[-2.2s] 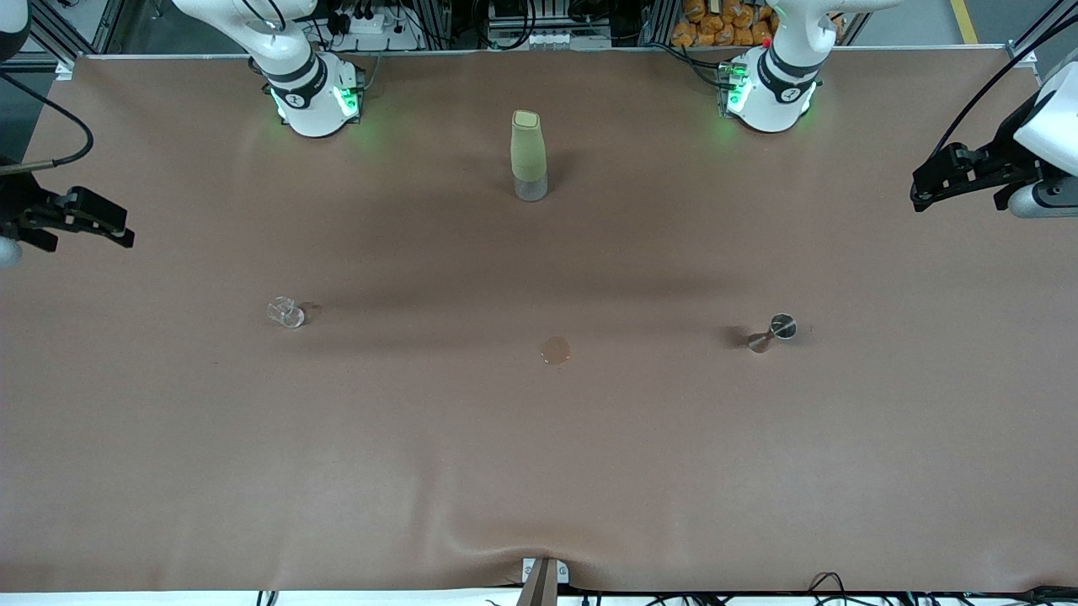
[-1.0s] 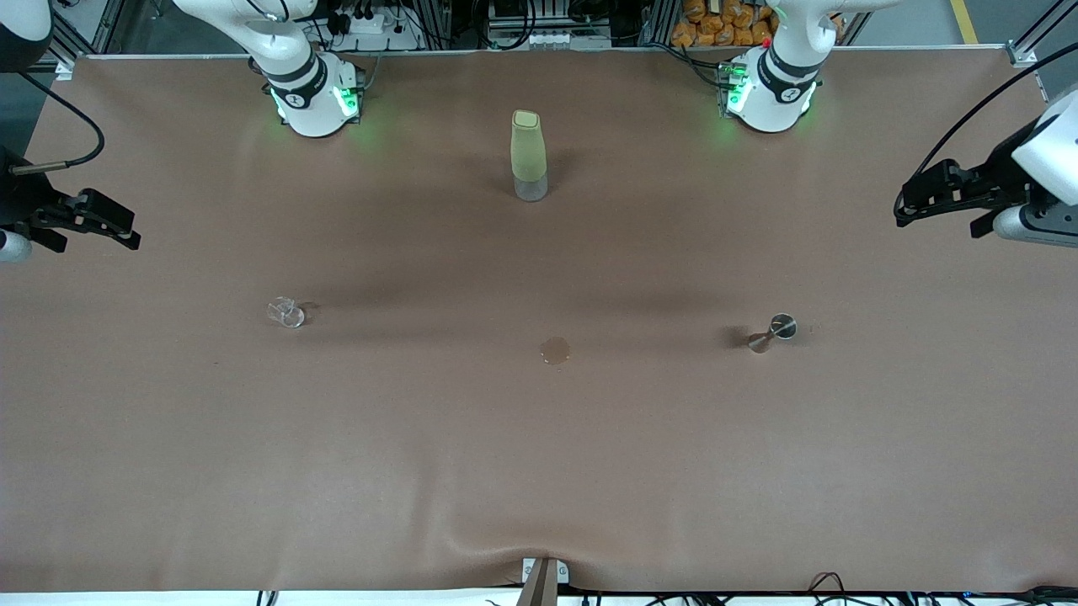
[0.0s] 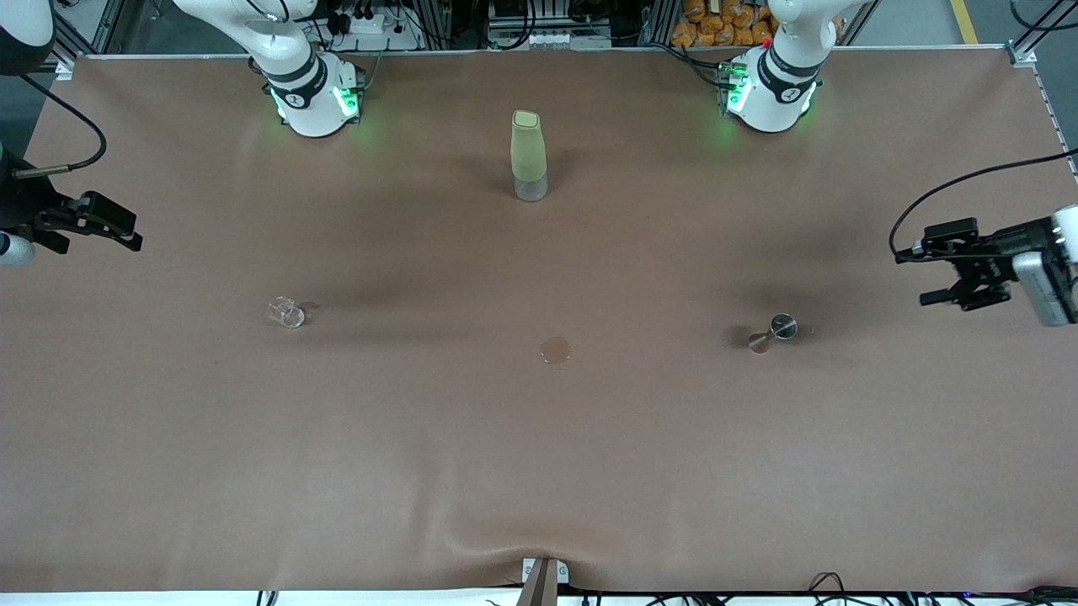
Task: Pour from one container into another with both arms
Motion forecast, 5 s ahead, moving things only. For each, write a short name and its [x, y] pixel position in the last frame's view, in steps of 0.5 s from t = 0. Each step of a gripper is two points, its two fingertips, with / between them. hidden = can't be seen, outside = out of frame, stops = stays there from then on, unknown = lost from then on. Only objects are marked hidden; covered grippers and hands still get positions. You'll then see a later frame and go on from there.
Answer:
robot's left gripper: [896, 262]/[919, 300] [860, 282]/[873, 329] [832, 281]/[837, 330] [824, 293]/[830, 339] [815, 301]/[822, 346] [809, 303]/[815, 348] [806, 307]/[812, 350] [792, 316]/[797, 351] [781, 323]/[786, 358] [770, 320]/[773, 354] [769, 321]/[772, 352]
robot's right gripper: [69, 248]/[137, 246] [67, 248]/[135, 247] [64, 253]/[133, 242] [8, 267]/[68, 219] [16, 263]/[40, 204] [107, 273]/[117, 220] [177, 306]/[185, 263] [228, 323]/[238, 283] [252, 331]/[263, 292] [274, 341]/[286, 302] [294, 343]/[305, 303]

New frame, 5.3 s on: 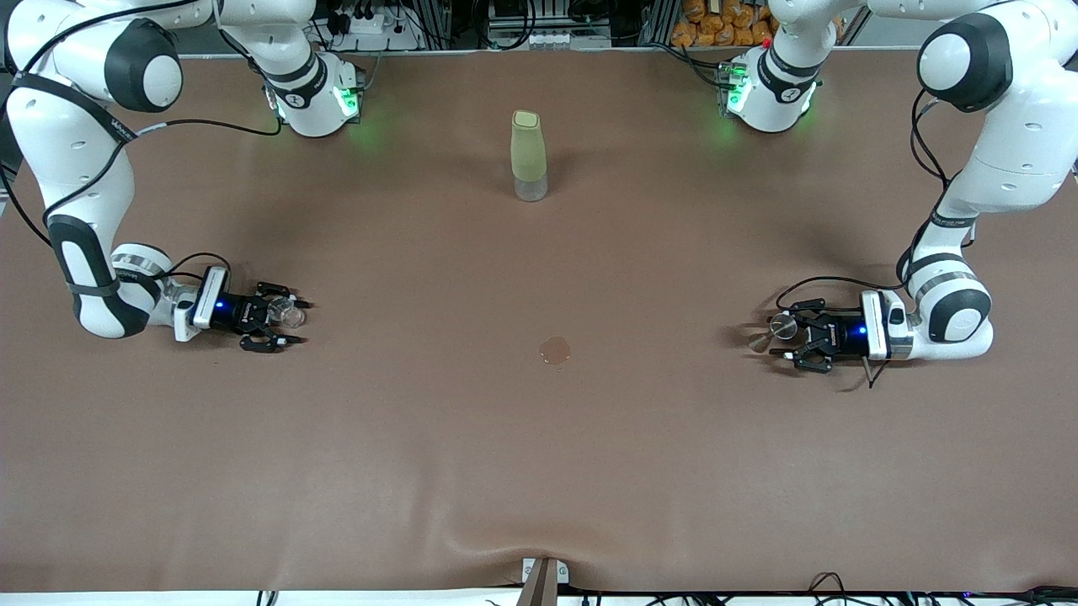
small clear glass: [286, 311] [303, 312] [319, 313] [334, 301] [347, 272] [361, 244] [386, 238] [434, 234] [472, 229] [502, 244] [528, 265]
metal jigger: [771, 333] [771, 333] [771, 333] [770, 334] [765, 337] [760, 340] [688, 328] [606, 328] [564, 328] [543, 328] [539, 325]
robot's left gripper: [768, 321]/[770, 351] [767, 322]/[769, 349] [765, 324]/[767, 350] [764, 331]/[765, 344] [764, 334]/[765, 343] [750, 338]/[750, 348] [679, 325]/[677, 336] [597, 328]/[595, 339] [557, 327]/[556, 338] [537, 325]/[537, 336] [531, 323]/[531, 334]
robot's right gripper: [298, 340]/[307, 307] [311, 327]/[312, 320] [342, 321]/[342, 314] [364, 314]/[365, 306] [375, 278]/[375, 269] [404, 254]/[405, 246] [426, 247]/[427, 239] [472, 246]/[474, 237] [513, 244]/[514, 235] [541, 261]/[543, 253] [567, 285]/[570, 276]

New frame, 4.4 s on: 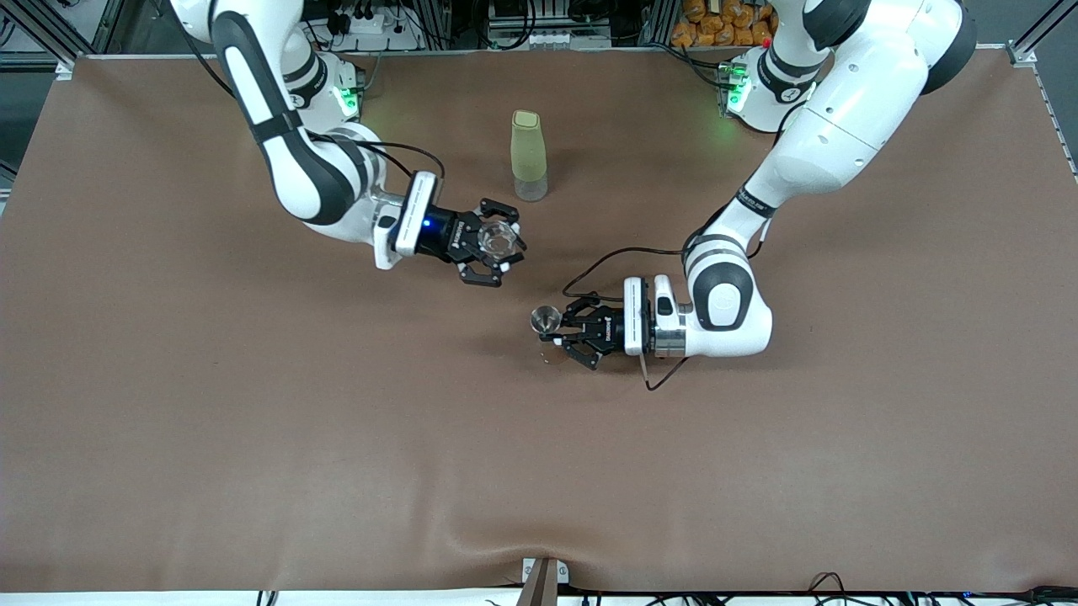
small clear glass: [497, 241] [526, 263] [536, 273] [544, 273] [549, 273] [551, 273] [554, 272] stops
robot's right gripper: [536, 258]/[538, 249] [564, 282]/[567, 274] [569, 295]/[572, 287] [580, 293]/[583, 285] [585, 290]/[588, 282] [589, 286]/[592, 278] [592, 284]/[594, 277] [596, 279]/[599, 272] [597, 278]/[600, 271] stops

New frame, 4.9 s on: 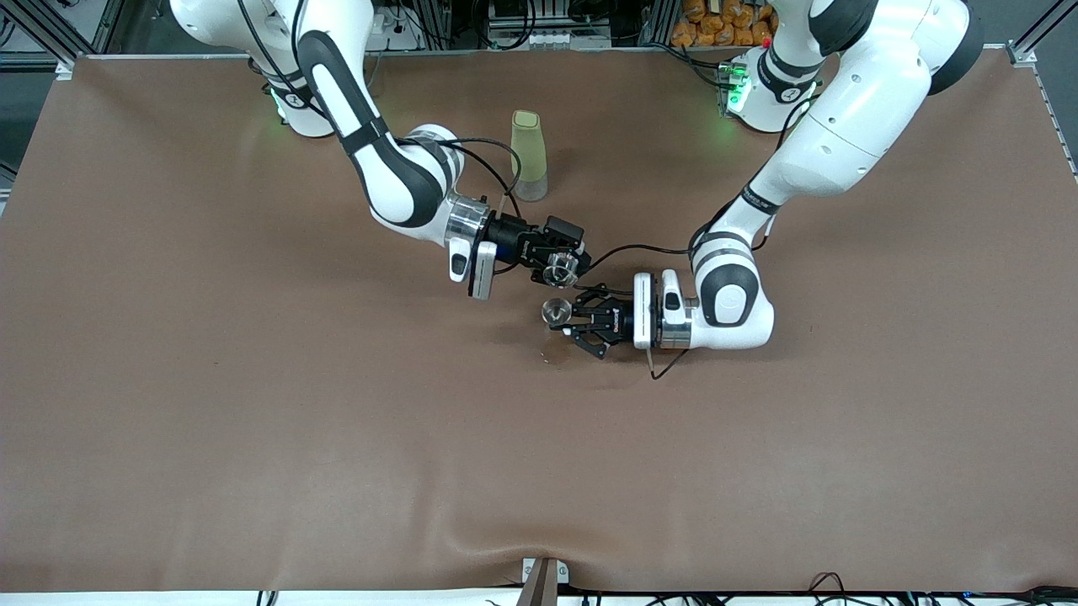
small clear glass: [561, 269] [563, 271] [563, 272] [564, 273] [563, 273] [562, 274] [560, 274] [515, 295] [452, 293] [361, 281] [285, 262]
metal jigger: [556, 320] [561, 320] [559, 317] [558, 315] [559, 315] [562, 315] [566, 316] [611, 330] [668, 333] [731, 328] [784, 329]
robot's left gripper: [549, 316]/[548, 326] [554, 316]/[554, 327] [553, 313]/[552, 324] [551, 310]/[550, 320] [551, 310]/[550, 321] [552, 308]/[552, 318] [560, 312]/[559, 323] [603, 329]/[603, 340] [662, 332]/[662, 343] [725, 327]/[724, 338] [778, 329]/[779, 339]
robot's right gripper: [600, 272]/[602, 266] [602, 271]/[604, 266] [602, 270]/[604, 266] [605, 269]/[606, 266] [607, 266]/[609, 264] [609, 265]/[610, 264] [597, 277]/[600, 272] [553, 312]/[557, 304] [488, 317]/[491, 310] [396, 297]/[398, 290] [314, 274]/[316, 267]

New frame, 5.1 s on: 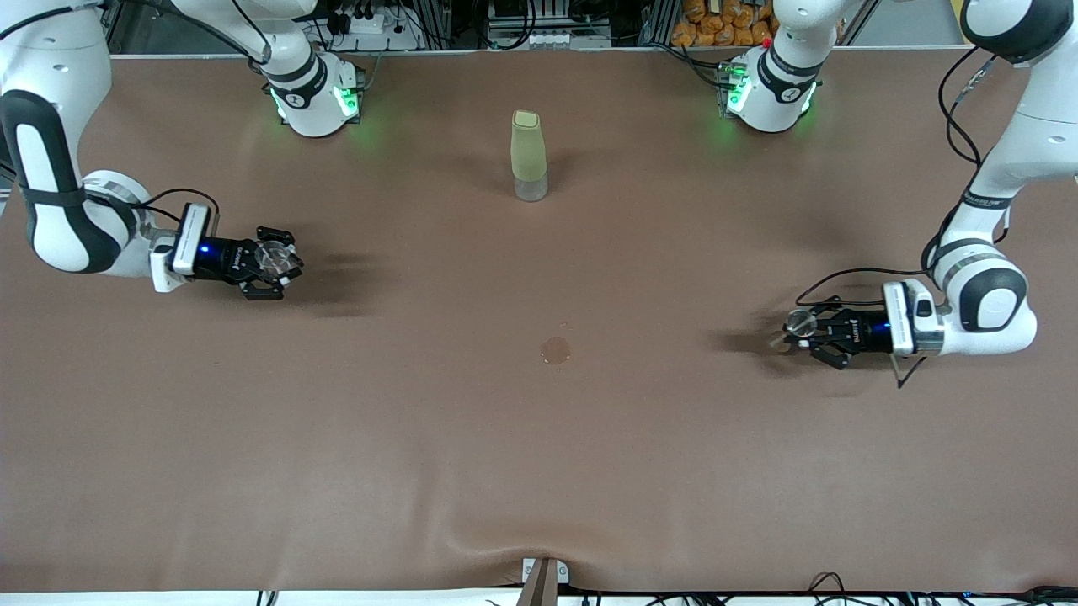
small clear glass: [276, 259] [276, 270] [285, 297] [299, 309] stops
robot's left gripper: [784, 329]/[785, 339] [798, 332]/[799, 342] [795, 332]/[797, 342] [793, 331]/[795, 341] [797, 321]/[800, 342] [830, 302]/[832, 345] [912, 308]/[917, 353] [975, 310]/[999, 352] [975, 278]/[1040, 301] [963, 264]/[1045, 276] [958, 232]/[1040, 233]
robot's right gripper: [309, 272]/[311, 265] [308, 279]/[309, 272] [315, 307]/[316, 300] [330, 319]/[331, 312] [326, 326]/[327, 319] [319, 337]/[325, 310] [283, 334]/[289, 292] [203, 320]/[212, 276] [139, 286]/[162, 250] [104, 244]/[147, 225] [88, 216]/[144, 206]

